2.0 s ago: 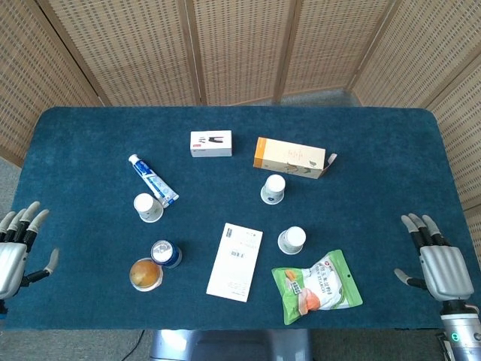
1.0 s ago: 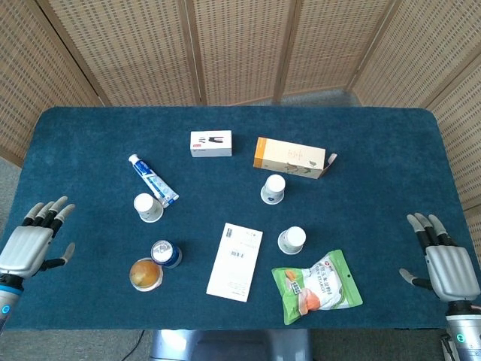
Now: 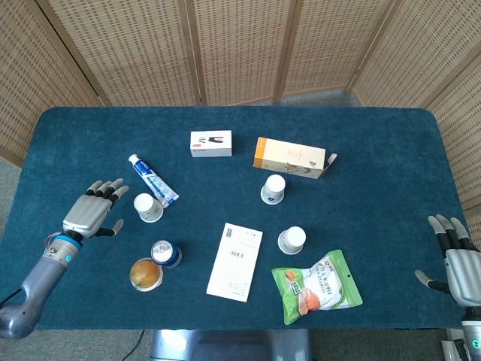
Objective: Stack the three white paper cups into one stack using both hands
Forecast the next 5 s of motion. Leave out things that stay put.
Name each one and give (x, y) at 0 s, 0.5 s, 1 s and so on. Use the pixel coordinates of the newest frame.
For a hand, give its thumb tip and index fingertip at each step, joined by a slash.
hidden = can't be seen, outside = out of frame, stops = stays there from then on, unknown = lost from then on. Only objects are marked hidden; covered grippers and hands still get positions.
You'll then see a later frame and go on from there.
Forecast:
white paper cup: (148, 208) (148, 208) (148, 208) (147, 207) (147, 206) (157, 199) (166, 193) (190, 188) (214, 189) (230, 187) (244, 185)
left robot hand: (122, 220)/(128, 187) (141, 216)/(146, 185) (150, 216)/(158, 185) (150, 214)/(158, 189) (149, 212)/(156, 193) (155, 206)/(164, 186) (163, 201)/(174, 180) (186, 195)/(199, 174) (210, 196)/(222, 176) (227, 194)/(240, 174) (242, 192)/(254, 173)
right robot hand: (416, 272)/(430, 218) (422, 274)/(438, 219) (427, 276)/(444, 221) (425, 275)/(442, 221) (422, 275)/(438, 220) (420, 275)/(435, 220) (416, 280)/(428, 225) (410, 285)/(419, 228) (407, 291)/(415, 234) (407, 292)/(414, 234) (408, 288)/(414, 230)

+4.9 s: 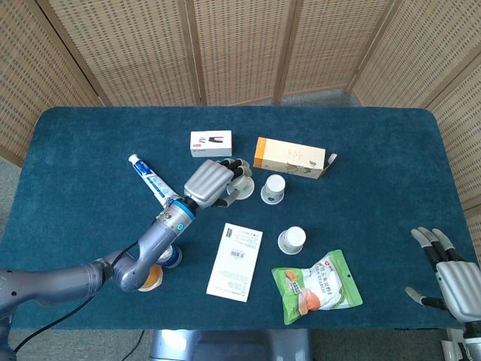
white paper cup: (240, 185) (260, 184) (274, 181) (274, 183) stops
left robot hand: (238, 192)/(250, 173) (259, 191)/(271, 171) (272, 188)/(284, 168) (273, 189)/(288, 165) (270, 194)/(291, 163) (238, 205)/(261, 171) (179, 221)/(197, 184) (135, 230)/(146, 189) (113, 232)/(120, 188) (104, 233)/(109, 189) (99, 234)/(103, 191)
right robot hand: (407, 289)/(413, 231) (412, 285)/(419, 227) (419, 282)/(428, 224) (418, 281)/(428, 223) (419, 279)/(430, 221) (414, 268)/(423, 211) (394, 251)/(397, 197) (367, 236)/(363, 185) (338, 225)/(327, 176) (316, 218)/(300, 171) (303, 213)/(285, 169)

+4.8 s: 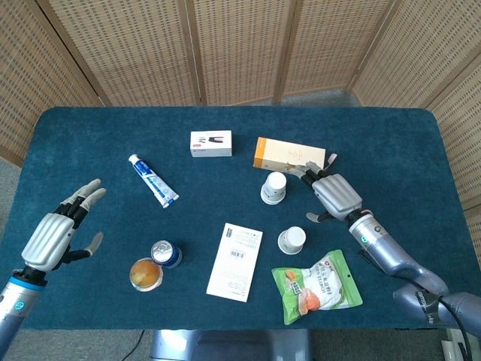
white paper cup: (274, 187) (274, 187) (274, 187) (274, 187) (277, 192) (283, 197) (288, 196) (296, 200) (311, 207) (319, 221) (313, 228)
white paper cup: (273, 190) (273, 190) (273, 190) (273, 190) (276, 194) (281, 200) (286, 198) (294, 202) (308, 208) (316, 223) (310, 229)
left robot hand: (101, 234)/(105, 190) (96, 235)/(99, 191) (89, 235)/(90, 191) (84, 235)/(84, 191) (81, 235)/(81, 191) (82, 234)/(82, 191) (84, 233)/(85, 190) (84, 232)/(84, 189) (86, 232)/(86, 188) (90, 232)/(92, 188) (90, 233)/(92, 190)
right robot hand: (307, 215)/(289, 170) (296, 211)/(279, 168) (288, 208)/(269, 168) (283, 208)/(263, 169) (282, 209)/(264, 174) (287, 210)/(274, 184) (295, 209)/(281, 184) (303, 214)/(289, 187) (318, 222)/(304, 193) (325, 237)/(311, 206) (318, 243)/(305, 213)

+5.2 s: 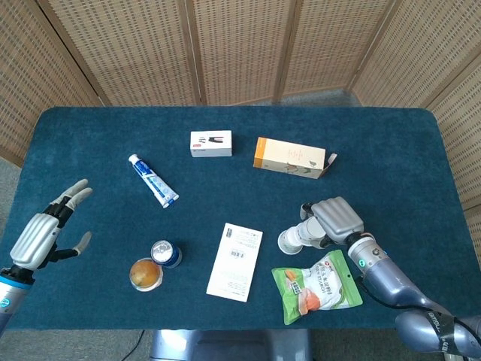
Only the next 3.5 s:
white paper cup: (310, 230) (303, 233) (300, 234) (294, 239) stops
white paper cup: (308, 232) (302, 234) (298, 236) (293, 240) stops
left robot hand: (89, 233)/(92, 190) (87, 233)/(88, 190) (84, 234)/(85, 191) (81, 234)/(82, 191) (78, 235)/(78, 192) (72, 242)/(70, 199) (65, 255)/(59, 211) (59, 262)/(52, 219)
right robot hand: (316, 245)/(303, 215) (309, 247)/(297, 218) (306, 249)/(291, 216) (307, 249)/(290, 210) (316, 241)/(299, 200) (351, 224)/(343, 178) (393, 223)/(397, 175) (413, 237)/(422, 188)

